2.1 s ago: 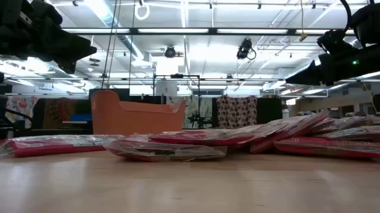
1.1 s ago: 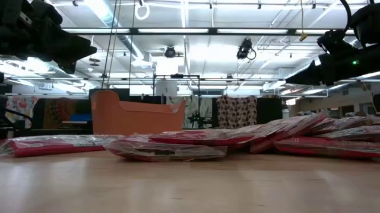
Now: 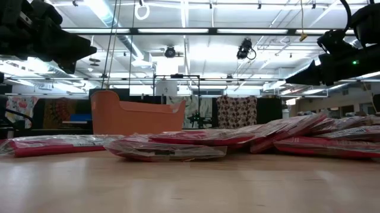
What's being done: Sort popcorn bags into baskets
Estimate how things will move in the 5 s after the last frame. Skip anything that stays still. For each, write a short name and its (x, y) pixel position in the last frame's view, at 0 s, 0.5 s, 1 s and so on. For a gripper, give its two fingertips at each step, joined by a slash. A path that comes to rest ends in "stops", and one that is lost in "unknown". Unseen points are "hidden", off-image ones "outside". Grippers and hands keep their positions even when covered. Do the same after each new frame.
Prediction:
red popcorn bag: (278, 127) (278, 127) (278, 127) (278, 127) (278, 127) (278, 127) (275, 127) (272, 128) (269, 129) (255, 124) (240, 119)
red popcorn bag: (286, 134) (286, 134) (286, 134) (286, 134) (286, 134) (286, 134) (284, 134) (282, 134) (279, 135) (268, 133) (257, 132)
red popcorn bag: (330, 127) (330, 127) (330, 127) (330, 127) (330, 127) (330, 127) (328, 127) (326, 128) (324, 128) (321, 129) (317, 130)
red popcorn bag: (165, 149) (165, 149) (165, 149) (165, 149) (165, 149) (165, 149) (162, 149) (160, 149) (157, 149) (154, 150) (152, 150)
red popcorn bag: (204, 138) (204, 138) (204, 138) (204, 138) (204, 138) (204, 138) (202, 138) (199, 138) (197, 138) (192, 138) (187, 137)
robot's left gripper: (96, 51)/(92, 44) (97, 37)/(93, 27) (88, 20)/(80, 9) (97, 22)/(94, 14) (113, 35)/(111, 28) (125, 37)/(122, 30) (123, 44)/(120, 38) (122, 47)/(120, 41) (122, 48)/(119, 42) (121, 50)/(119, 44) (124, 45)/(121, 39)
robot's right gripper: (286, 82)/(286, 82) (283, 63)/(283, 64) (285, 38)/(285, 39) (260, 48)/(260, 49) (252, 77)/(252, 78) (288, 108)/(289, 111) (286, 120)/(293, 128) (274, 121)/(280, 131) (268, 128)/(273, 137) (260, 136)/(262, 140) (245, 111)/(245, 112)

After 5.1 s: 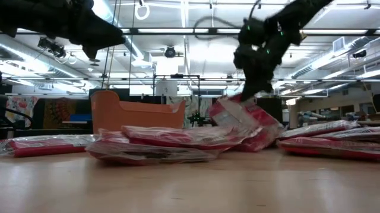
red popcorn bag: (236, 118) (203, 75) (170, 67) (150, 92) hidden hidden hidden hidden hidden hidden hidden
red popcorn bag: (254, 131) (249, 138) (247, 141) stops
robot's left gripper: (126, 40)/(125, 33) (127, 38)/(127, 32) (114, 20)/(112, 14) (105, 29)/(102, 22) (104, 36)/(101, 29) (104, 39)/(101, 33) (103, 48)/(100, 41) (103, 48)/(100, 41) (102, 49)/(99, 43) (106, 54)/(106, 49) (117, 51)/(118, 46)
robot's right gripper: (240, 100)/(240, 100) (210, 46)/(210, 46) (173, 43)/(173, 43) (166, 77)/(166, 76) (132, 83)/(136, 83) (154, 60)/(158, 63) (174, 70)/(178, 72) (186, 74)/(189, 76) (211, 102)/(213, 101) (255, 107)/(256, 107) (210, 107)/(214, 114)

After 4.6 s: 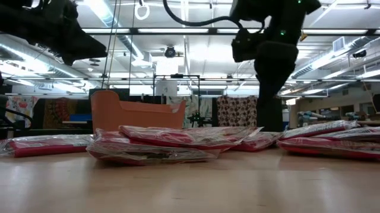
red popcorn bag: (247, 141) (247, 141) (247, 141) (244, 141) (223, 133) (189, 116) (168, 100) (147, 83) (145, 89) hidden hidden
red popcorn bag: (186, 137) (185, 138) (184, 138) (180, 138) (174, 138) (175, 138) (181, 140) (186, 142) stops
robot's left gripper: (108, 54)/(108, 50) (118, 52)/(118, 48) (118, 51)/(118, 46) (119, 51)/(118, 46) (118, 51)/(118, 46) (119, 49)/(118, 43) (119, 39)/(117, 32) (110, 35)/(103, 26) (111, 36)/(103, 29) (111, 36)/(104, 29) (112, 42)/(106, 36)
robot's right gripper: (259, 111)/(259, 112) (206, 114)/(211, 120) (210, 127)/(217, 134) (212, 131)/(219, 138) (209, 135)/(211, 136) (201, 96)/(202, 96) (179, 63)/(180, 63) (152, 71)/(153, 70) (152, 84)/(152, 83) (156, 85)/(157, 81) (152, 84)/(153, 81)

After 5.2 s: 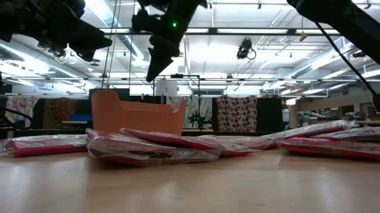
red popcorn bag: (315, 130) (315, 130) (315, 130) (315, 130) (314, 131) (309, 133) (304, 135) (300, 133) (287, 128) (286, 127) (283, 121)
robot's left gripper: (112, 43)/(106, 36) (113, 50)/(109, 43) stops
robot's right gripper: (148, 81)/(149, 79) (180, 84)/(181, 83) (236, 95)/(233, 89) (292, 112)/(290, 104) (312, 132)/(306, 117) (320, 143)/(312, 127) (323, 147)/(318, 138) (324, 144)/(322, 141) (312, 125)/(310, 123) (311, 123)/(311, 123) (303, 109)/(303, 108)

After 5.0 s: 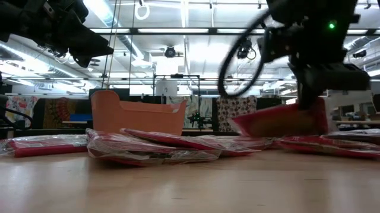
red popcorn bag: (283, 121) (250, 101) (226, 83) (193, 69) (156, 71) (145, 75) (146, 78) (149, 102) hidden hidden hidden
robot's left gripper: (114, 52)/(110, 45) (114, 52)/(110, 45) (114, 52)/(110, 45) (114, 52)/(111, 46) (114, 53)/(111, 47) (102, 44)/(92, 37) (105, 26)/(95, 16) (106, 21)/(96, 12) (106, 23)/(96, 14) (106, 26)/(96, 17) (108, 34)/(100, 26)
robot's right gripper: (303, 109)/(303, 108) (270, 84)/(270, 83) (246, 66)/(246, 66) (211, 59)/(211, 59) (172, 63)/(172, 62) (161, 69)/(161, 68) (162, 69)/(162, 68) (158, 92)/(158, 91) (166, 94)/(167, 87) (158, 85)/(158, 78) (168, 105)/(168, 99)

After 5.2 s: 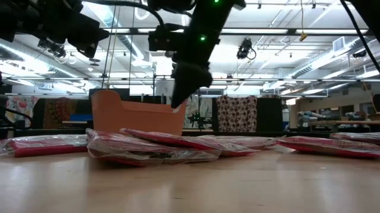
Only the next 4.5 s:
red popcorn bag: (331, 147) (331, 147) (331, 147) (331, 147) (282, 143) (249, 141) stops
red popcorn bag: (362, 138) (362, 138) (362, 138) (362, 138) (322, 140) (297, 142) stops
robot's left gripper: (109, 35)/(101, 27) (109, 37)/(101, 28) (109, 38)/(102, 30) (111, 41)/(105, 33) (112, 40)/(105, 32) (112, 40)/(105, 32) (112, 40)/(106, 32) (111, 45)/(105, 37) (109, 50)/(104, 42) (109, 50)/(104, 42)
robot's right gripper: (173, 108)/(173, 103) (254, 108)/(250, 103) (328, 94)/(321, 92) outside (356, 146)/(351, 145) (292, 116)/(288, 116) (300, 130)/(294, 128) (291, 126)/(281, 118) (287, 123)/(280, 107) (291, 143)/(284, 121)

